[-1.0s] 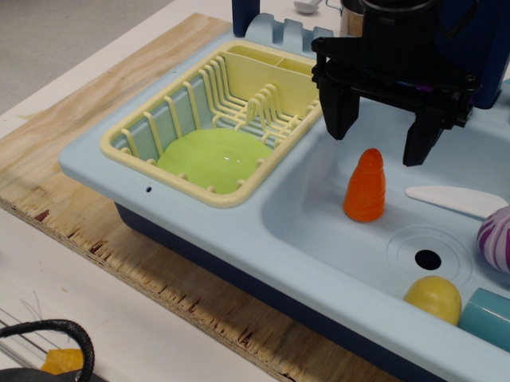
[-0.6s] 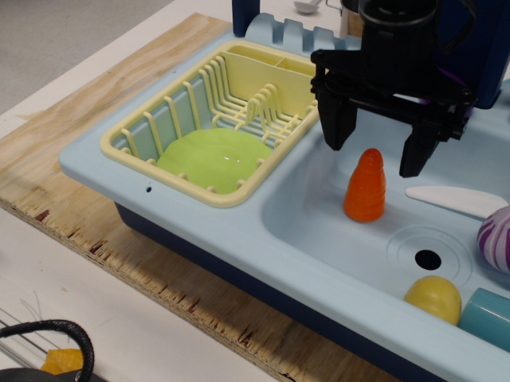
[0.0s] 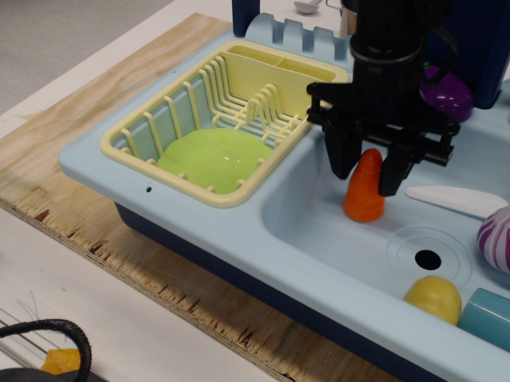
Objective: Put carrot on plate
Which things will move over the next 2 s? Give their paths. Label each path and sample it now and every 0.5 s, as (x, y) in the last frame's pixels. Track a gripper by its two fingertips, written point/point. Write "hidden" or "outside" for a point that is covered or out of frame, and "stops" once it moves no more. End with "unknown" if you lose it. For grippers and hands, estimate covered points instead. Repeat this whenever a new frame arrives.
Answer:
orange toy carrot: (366, 188) (364, 184) (360, 152) (308, 112) (253, 98)
black robot gripper: (342, 177)/(386, 195) (340, 183)/(378, 196) (335, 150)/(378, 166) (281, 113)/(322, 125) (225, 101)/(263, 110)

